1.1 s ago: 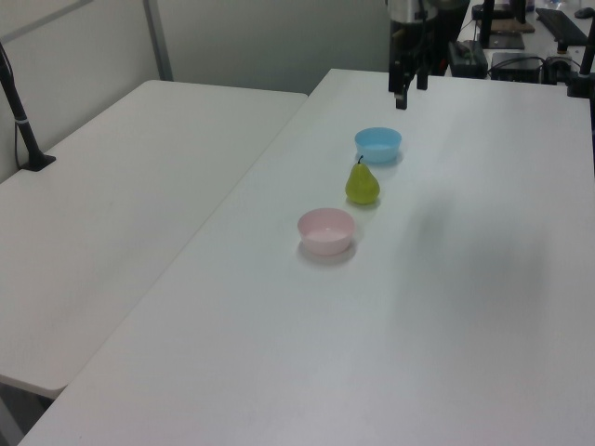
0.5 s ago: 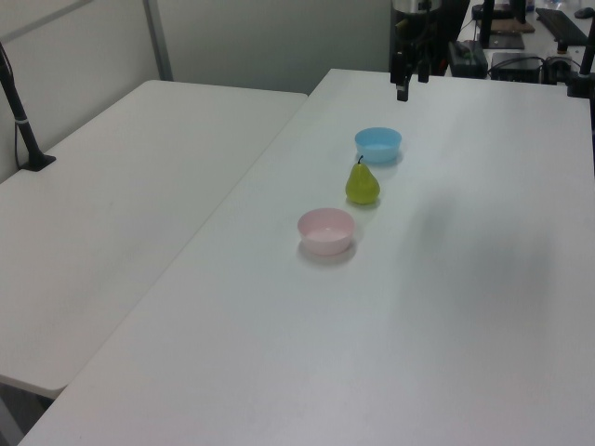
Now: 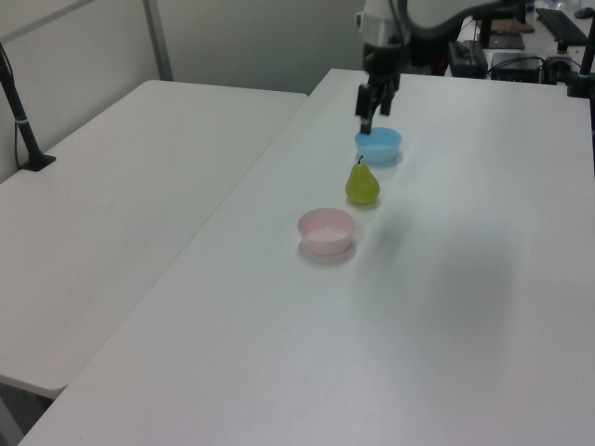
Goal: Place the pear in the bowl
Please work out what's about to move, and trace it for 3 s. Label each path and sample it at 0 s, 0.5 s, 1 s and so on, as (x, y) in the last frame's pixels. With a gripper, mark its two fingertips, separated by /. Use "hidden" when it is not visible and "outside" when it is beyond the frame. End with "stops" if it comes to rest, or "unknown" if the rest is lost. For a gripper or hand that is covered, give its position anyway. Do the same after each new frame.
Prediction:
green pear: (363, 185) (363, 185) (363, 185) (360, 176) (349, 173) (335, 206) (333, 218)
gripper: (384, 116)/(366, 133) (376, 140)/(363, 160) (371, 170)/(359, 191) (366, 174)/(358, 187) (353, 152)/(343, 165) (340, 196)/(328, 211) (343, 198)/(326, 219)

